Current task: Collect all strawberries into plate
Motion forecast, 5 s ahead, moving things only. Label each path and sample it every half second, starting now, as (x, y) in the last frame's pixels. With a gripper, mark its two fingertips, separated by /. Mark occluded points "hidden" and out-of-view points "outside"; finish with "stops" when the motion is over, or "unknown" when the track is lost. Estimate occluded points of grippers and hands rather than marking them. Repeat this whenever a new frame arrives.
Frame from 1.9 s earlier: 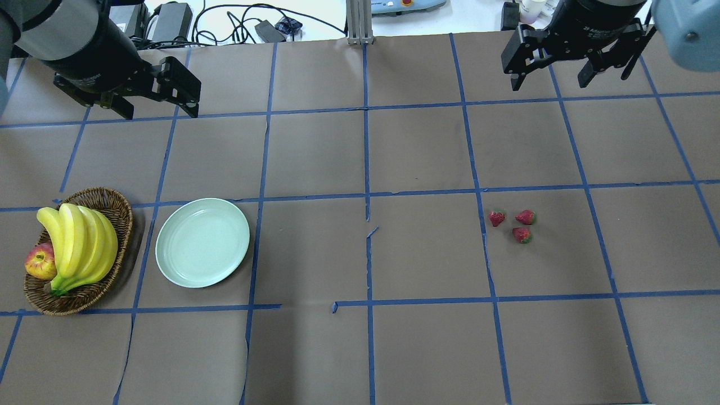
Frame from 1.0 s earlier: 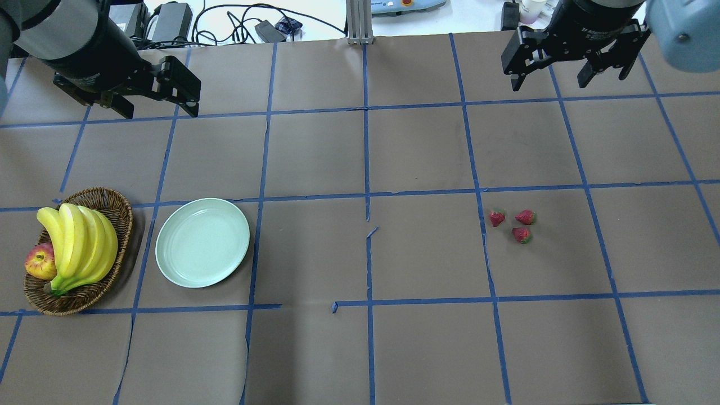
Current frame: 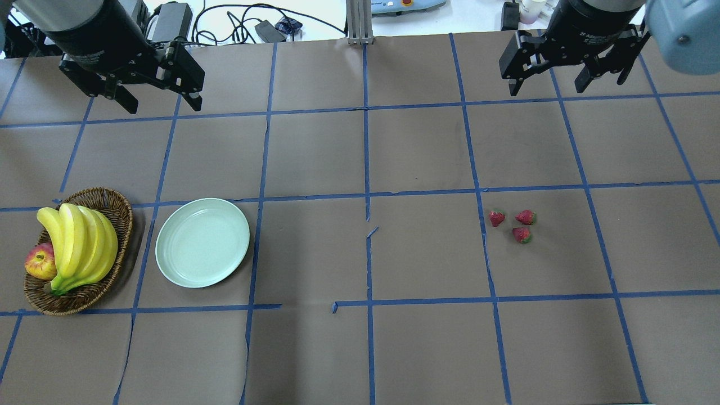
red strawberry: (497, 217) (497, 217) (497, 217) (497, 217) (497, 217) (497, 217) (497, 217) (483, 214) (451, 208) (418, 202) (348, 252)
robot's left gripper: (138, 109)/(197, 106) (144, 124)/(202, 121) (150, 131)/(207, 127) stops
robot's right gripper: (514, 91)/(575, 88) (512, 97)/(572, 94) (512, 103)/(571, 101) (498, 146)/(551, 144) (478, 203)/(522, 201) (470, 224)/(511, 222) (470, 220)/(510, 216) (475, 223)/(503, 220) (480, 212)/(494, 210) (413, 205)/(426, 205) (339, 256)/(353, 257)

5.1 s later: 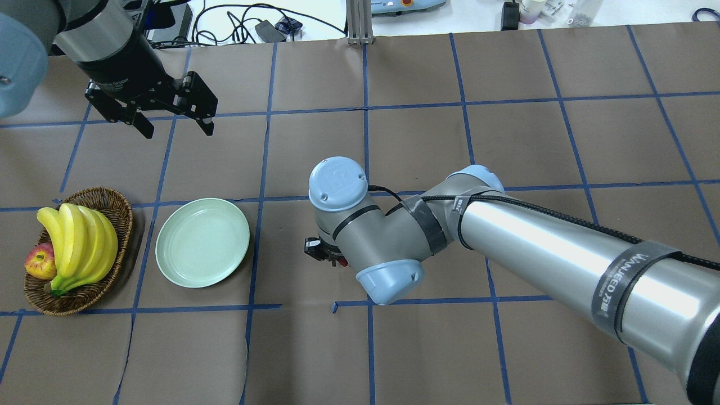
red strawberry: hidden hidden hidden hidden (525, 217) (525, 217) (525, 217) (524, 218) (519, 208) (485, 191) (399, 197)
robot's right gripper: (336, 261)/(350, 261) (323, 262)/(350, 262) (363, 222)/(405, 221) (443, 214)/(485, 209) (500, 220)/(542, 216) (500, 224)/(541, 223) (501, 226)/(539, 224) (506, 223)/(534, 222) (514, 214)/(532, 213) (477, 194)/(495, 194) (384, 199)/(401, 202)

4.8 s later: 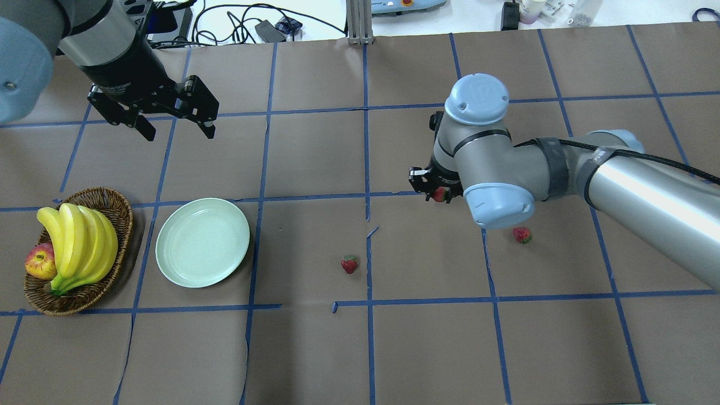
red strawberry: (439, 194) (345, 203) (330, 219) (324, 231) stops
red strawberry: (522, 235) (522, 235) hidden hidden (522, 235) (522, 235) (522, 235) hidden hidden (372, 204) (347, 208)
robot's right gripper: (427, 197)/(445, 199) (336, 203)/(353, 207) (317, 225)/(337, 230) (327, 205)/(367, 213) (429, 209)/(471, 209) (499, 232)/(540, 226) (504, 244)/(541, 237) (514, 243)/(528, 241) (470, 210)/(484, 209) (364, 207)/(378, 210) (336, 212)/(351, 215)

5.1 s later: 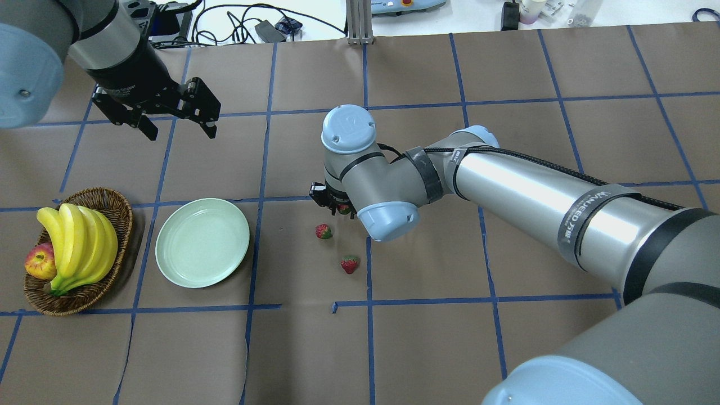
red strawberry: (324, 231) (324, 231) (324, 231) (324, 231) (324, 231) (324, 231) (324, 231) (324, 231) (324, 231) (310, 225) (283, 213)
robot's left gripper: (158, 136)/(212, 133) (158, 136)/(212, 134) (157, 135)/(211, 133) (157, 136)/(212, 133) (160, 135)/(214, 133) (183, 131)/(237, 129) (252, 159)/(299, 155) (293, 207)/(332, 203) (304, 230)/(339, 228) (312, 231)/(332, 230) (284, 214)/(299, 216)
robot's right gripper: (335, 211)/(352, 214) (354, 204)/(395, 206) (469, 185)/(515, 179) (529, 135)/(585, 128) (539, 98)/(604, 93) (520, 93)/(585, 92) (509, 93)/(573, 94) (494, 97)/(556, 98) stops

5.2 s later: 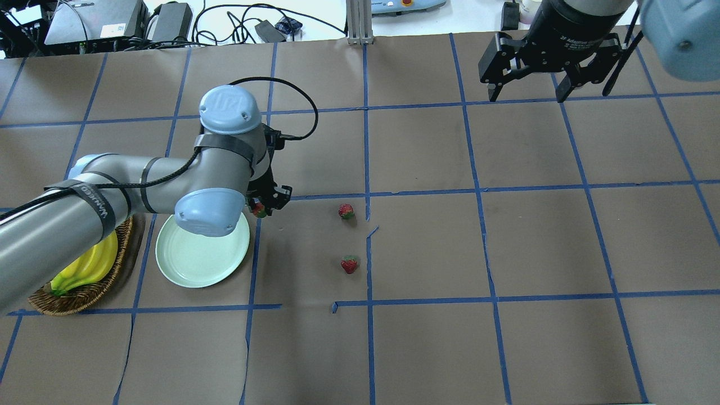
red strawberry: (259, 209) (242, 217) (226, 226) (214, 232) (214, 232) (214, 232) (214, 232) (214, 232) (214, 232) (214, 232) hidden
red strawberry: (347, 211) (347, 211) (347, 211) (347, 211) (347, 211) (347, 210) (338, 207) (301, 200) (245, 216) (222, 243) (226, 250)
robot's left gripper: (254, 209)/(269, 211) (205, 228)/(221, 230) (218, 212)/(256, 212) (286, 190)/(323, 181) (325, 201)/(357, 193) (339, 205)/(354, 202) (340, 198)/(347, 197) (300, 190)/(306, 190) (233, 204)/(240, 205) (216, 227)/(234, 229) (280, 222)/(318, 218)

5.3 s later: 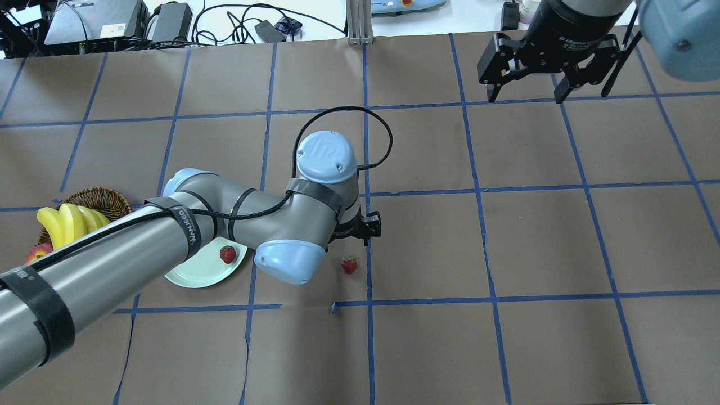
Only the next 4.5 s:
red strawberry: (350, 264) (350, 264) (347, 263) (309, 243) (264, 226) (200, 231) (177, 246) (172, 253) stops
robot's left gripper: (327, 246)/(363, 241) (338, 264)/(369, 260) (338, 268)/(363, 266) (333, 252)/(347, 252) (256, 224)/(271, 225) (197, 235)/(211, 237) (177, 202)/(218, 205) (169, 115)/(220, 119) (187, 83)/(245, 82) (196, 103)/(253, 105)

